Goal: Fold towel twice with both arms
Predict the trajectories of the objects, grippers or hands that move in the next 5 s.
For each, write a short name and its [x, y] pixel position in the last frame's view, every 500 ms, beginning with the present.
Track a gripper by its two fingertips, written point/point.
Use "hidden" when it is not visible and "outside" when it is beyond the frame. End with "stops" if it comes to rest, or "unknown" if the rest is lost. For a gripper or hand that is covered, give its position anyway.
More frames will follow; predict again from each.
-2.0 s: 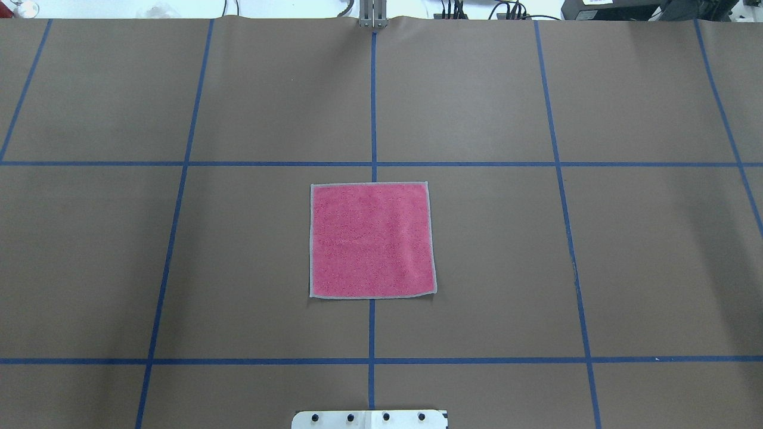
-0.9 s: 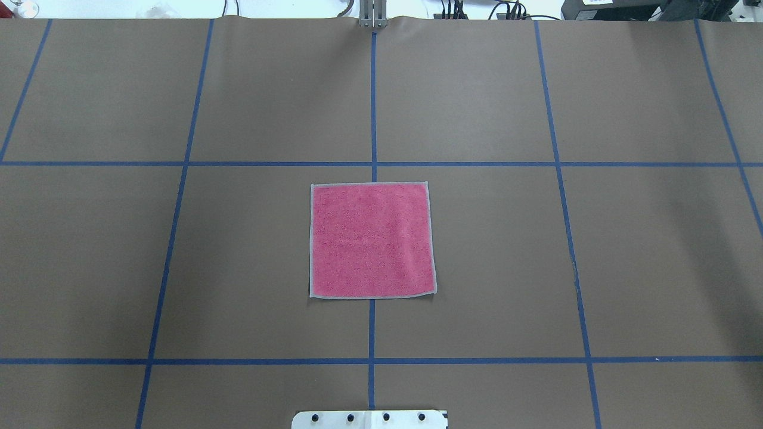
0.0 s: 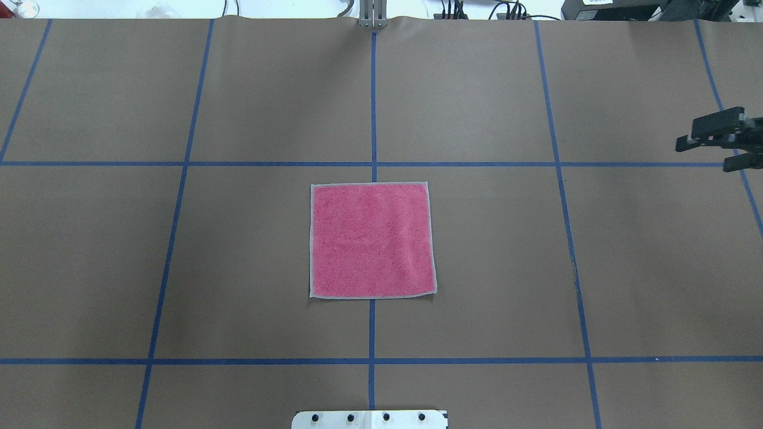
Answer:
robot's left gripper: outside [76, 165]/[112, 162] [189, 222]/[226, 208] [264, 287]/[301, 269] [299, 313]/[334, 295] [313, 311]/[342, 295] [308, 301]/[335, 286] [307, 298]/[332, 285] [308, 297]/[328, 286] [316, 293]/[322, 289] [317, 292]/[321, 290]
robot's right gripper: [679, 147]/[724, 165] [591, 166]/[633, 195] [524, 195]/[561, 230] [489, 235]/[525, 268] [466, 245]/[496, 278] [460, 246]/[481, 274] stops

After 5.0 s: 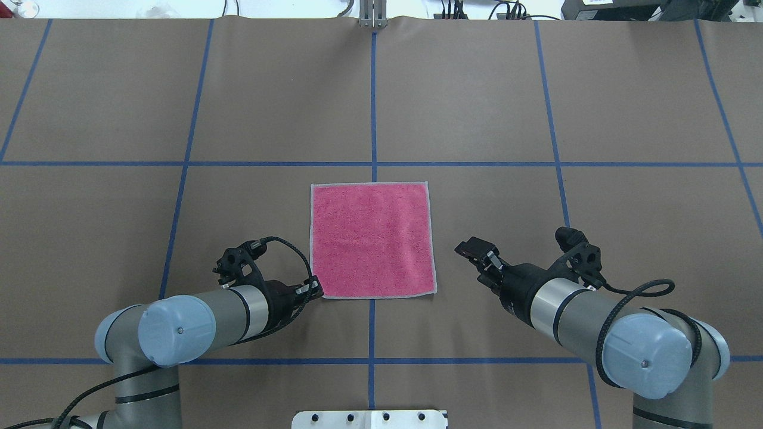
pink and grey towel: [372, 241] [372, 241] [372, 241] [372, 241] [372, 241] [372, 241] [372, 241] [372, 241] [373, 243] [377, 249] [381, 255]
robot's left gripper: [317, 292]/[321, 290] [319, 291]/[319, 291] [319, 291]/[320, 291] [319, 291]/[320, 291] [319, 291]/[320, 291] [319, 291]/[319, 291] [319, 291]/[319, 290] [319, 290]/[319, 290] [321, 291]/[321, 290] [332, 291]/[332, 291] [337, 284]/[337, 284]
robot's right gripper: [460, 248]/[481, 274] [455, 254]/[469, 271] [433, 255]/[448, 274] [426, 259]/[441, 278] [431, 266]/[446, 285] [431, 271]/[448, 291] [426, 279]/[443, 298] [428, 284]/[436, 295] [432, 284]/[432, 284] stops

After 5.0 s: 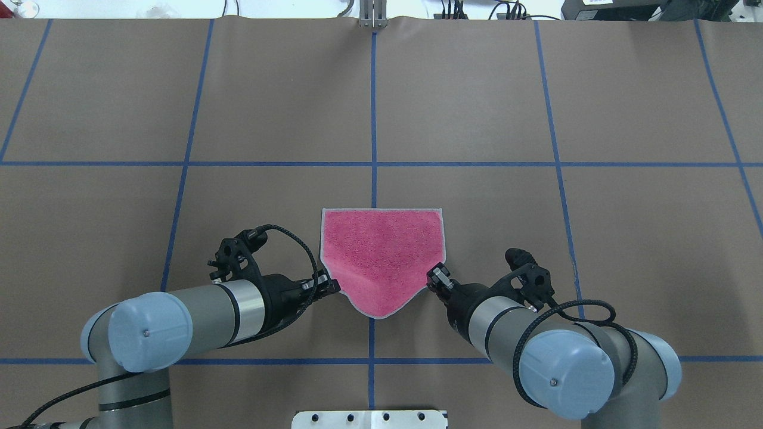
pink and grey towel: [381, 255] [382, 249] [383, 243] [383, 240] stops
robot's left gripper: [337, 284]/[337, 284] [343, 258]/[343, 258] [340, 246]/[340, 246] [335, 233]/[335, 233] [331, 225]/[331, 224] [330, 224]/[331, 224] [318, 228]/[338, 212] [313, 242]/[345, 218] [315, 252]/[347, 228] stops
robot's right gripper: [433, 283]/[433, 283] [445, 259]/[445, 259] [439, 239]/[439, 239] [445, 228]/[445, 228] [446, 228]/[446, 228] [445, 225]/[445, 225] [432, 191]/[448, 213] [447, 163]/[479, 195] [516, 133]/[561, 149] [645, 95]/[698, 89] outside

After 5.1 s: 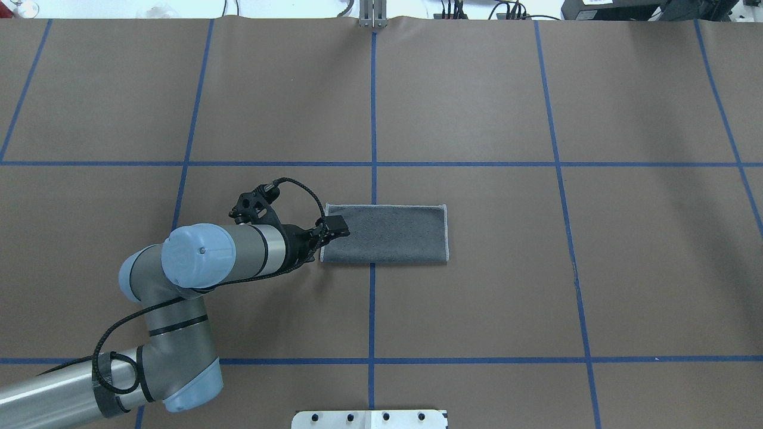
robot's left gripper: [313, 255]/[345, 231] [315, 256]/[348, 233] [320, 255]/[349, 234] [324, 254]/[348, 237] [324, 254]/[349, 237] [324, 255]/[348, 238] [321, 260]/[346, 243] [319, 271]/[347, 253] [323, 268]/[348, 250] [321, 266]/[343, 245] [321, 267]/[342, 246]

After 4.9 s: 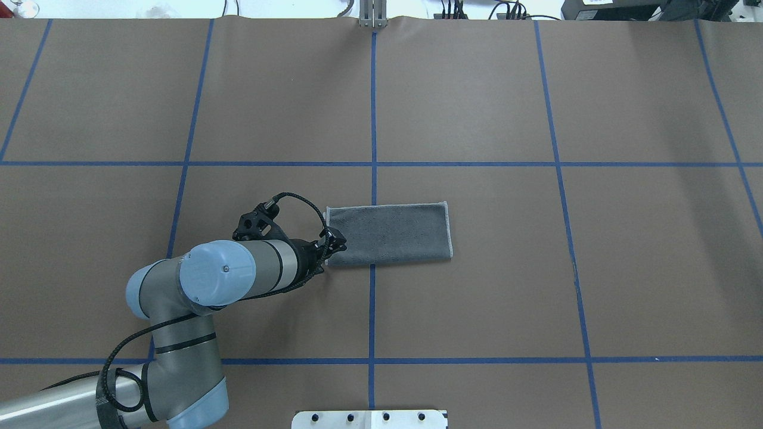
pink and grey towel: [387, 234] [387, 234] [387, 234] [387, 234] [387, 234] [371, 235] [335, 237] [332, 237] [341, 238] [352, 239] [360, 242]
robot's left gripper: [321, 267]/[342, 246] [322, 266]/[340, 248] [323, 266]/[341, 249] [324, 264]/[338, 250] [327, 261]/[335, 254] [317, 252]/[318, 251] [273, 240]/[273, 239] [275, 237]/[276, 236] [316, 239]/[316, 238] [354, 238]/[355, 238] [377, 245]/[378, 245]

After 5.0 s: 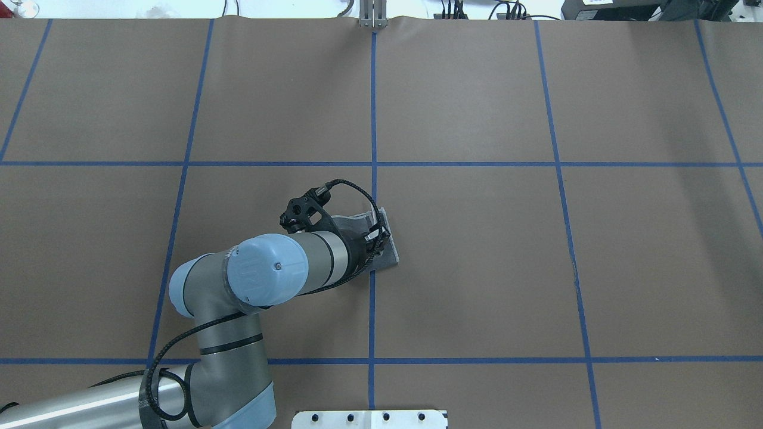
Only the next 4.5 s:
robot's left gripper: [377, 245]/[378, 245] [378, 250]/[386, 245] [352, 253]/[389, 239] [242, 212]/[290, 214] [59, 158]/[107, 174] outside outside outside outside outside

